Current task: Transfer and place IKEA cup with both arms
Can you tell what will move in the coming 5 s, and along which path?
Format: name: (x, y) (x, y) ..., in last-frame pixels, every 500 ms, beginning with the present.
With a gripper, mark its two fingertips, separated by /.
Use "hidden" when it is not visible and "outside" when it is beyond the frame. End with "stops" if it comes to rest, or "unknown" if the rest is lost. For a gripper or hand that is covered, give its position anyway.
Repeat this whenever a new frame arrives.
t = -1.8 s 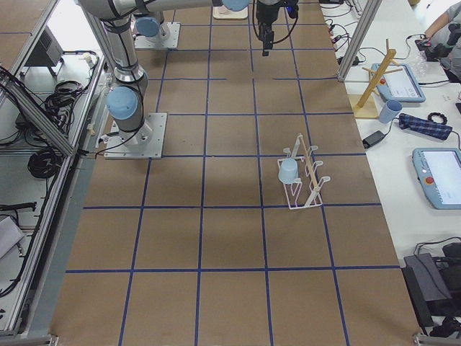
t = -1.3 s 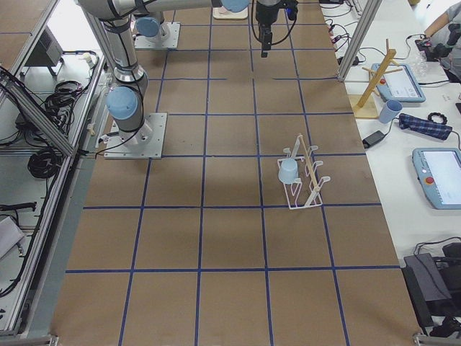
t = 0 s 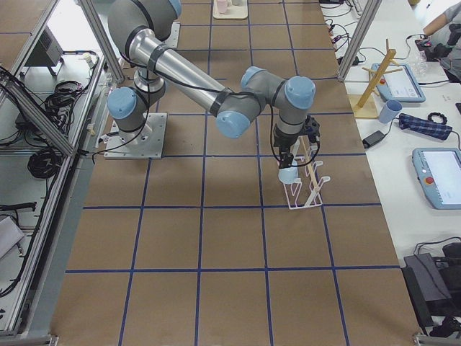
light blue cup: (288, 171) (288, 171) (288, 171) (288, 170) (288, 170) (290, 169) (292, 168) (291, 156) (283, 121) (275, 85) (260, 41)
robot's left gripper: outside outside outside outside outside outside (245, 1)/outside outside outside outside outside
robot's right gripper: (277, 145)/(281, 165) (278, 156)/(283, 176) (280, 157)/(285, 177) (283, 158)/(289, 177) (284, 158)/(289, 176) (285, 161)/(289, 175) (287, 160)/(291, 174) (294, 154)/(299, 168) (291, 131)/(296, 145) (275, 72)/(279, 89) (267, 21)/(265, 39)

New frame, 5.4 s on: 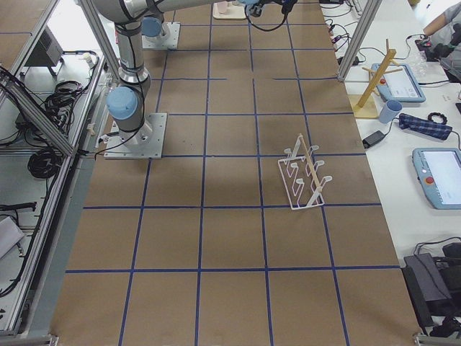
robot's right gripper: outside/(250, 7) outside outside outside outside outside outside/(244, 2) (267, 2)/(258, 22) (274, 31)/(270, 53) (268, 50)/(267, 67) (266, 44)/(266, 58)

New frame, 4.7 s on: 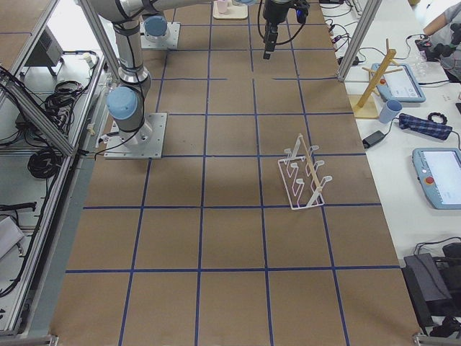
robot's left gripper: outside outside outside outside outside (242, 0)/(242, 0) (241, 5)/(241, 5) (240, 7)/(240, 7) (238, 3)/(237, 9) outside outside

